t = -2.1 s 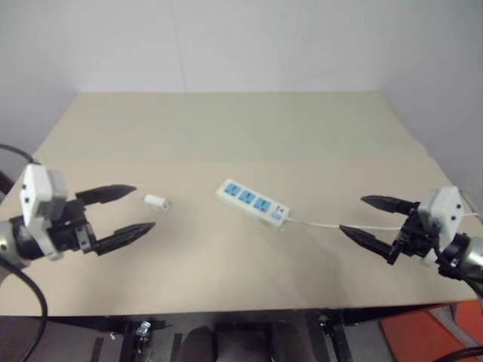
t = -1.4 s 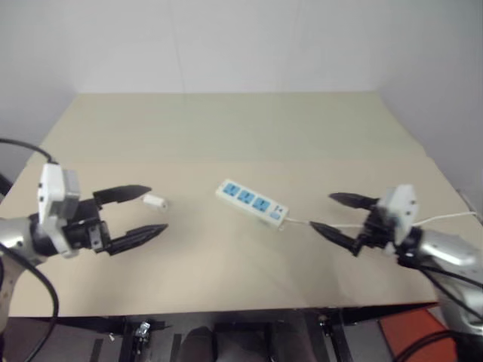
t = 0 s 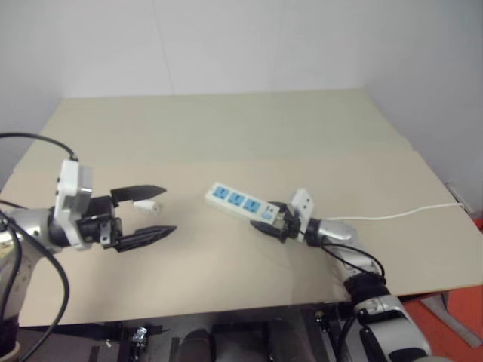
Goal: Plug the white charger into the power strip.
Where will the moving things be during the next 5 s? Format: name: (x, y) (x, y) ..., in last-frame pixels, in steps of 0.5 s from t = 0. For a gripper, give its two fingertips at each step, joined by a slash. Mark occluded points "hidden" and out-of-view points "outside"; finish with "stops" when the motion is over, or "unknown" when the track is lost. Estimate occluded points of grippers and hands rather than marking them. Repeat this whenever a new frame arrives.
white power strip with blue sockets: (242, 204) (237, 235) (232, 247) (232, 239) (234, 233) (234, 232) (233, 231) (232, 232) (230, 235) (228, 239) (227, 240)
white charger: (147, 206) (149, 205) (150, 204) (150, 204) (150, 204) (150, 204) (150, 204) (162, 201) (193, 196) (224, 190) (239, 200)
left gripper: (167, 190)/(177, 227) (169, 189)/(174, 227) (169, 180)/(166, 216) (167, 178)/(157, 209) (162, 186)/(147, 213) (164, 191)/(151, 215) (165, 196)/(154, 216) (175, 196)/(170, 211) (205, 187)/(203, 201) (235, 179)/(237, 192) (249, 187)/(252, 199)
right gripper: (265, 202)/(250, 222) (259, 222)/(253, 250) (253, 230)/(252, 261) (254, 225)/(251, 254) (257, 220)/(251, 249) (257, 220)/(251, 249) (257, 220)/(251, 249) (256, 221)/(250, 250) (253, 223)/(248, 253) (251, 225)/(246, 255) (250, 226)/(245, 256)

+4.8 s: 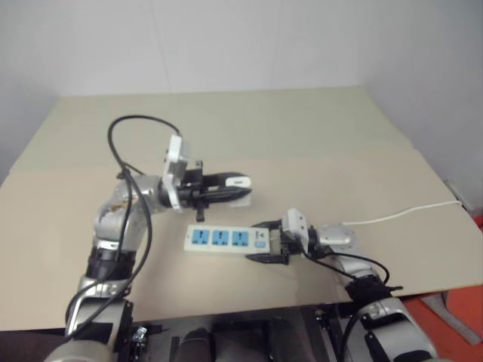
white charger: (239, 191) (239, 213) (241, 230) (241, 234) (240, 230) (239, 232) (241, 232) (241, 234) (239, 238) stops
left gripper: (249, 178)/(252, 190) (249, 201)/(251, 213) (251, 219)/(253, 231) (250, 222)/(253, 235) (250, 219)/(252, 230) (249, 221)/(251, 233) (250, 221)/(253, 233) (251, 223)/(252, 235) (248, 227)/(249, 241) (237, 230)/(238, 248) (228, 230)/(228, 258)

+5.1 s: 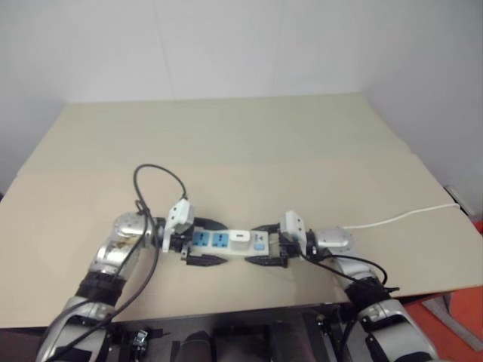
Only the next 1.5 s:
white charger: (240, 241) (240, 241) (250, 240) (250, 240)
left gripper: (228, 228)/(228, 261) (205, 202)/(201, 235) (174, 202)/(169, 237) (146, 210)/(140, 249)
right gripper: (250, 229)/(244, 259) (249, 229)/(244, 263) (284, 228)/(281, 259) (328, 219)/(323, 252)

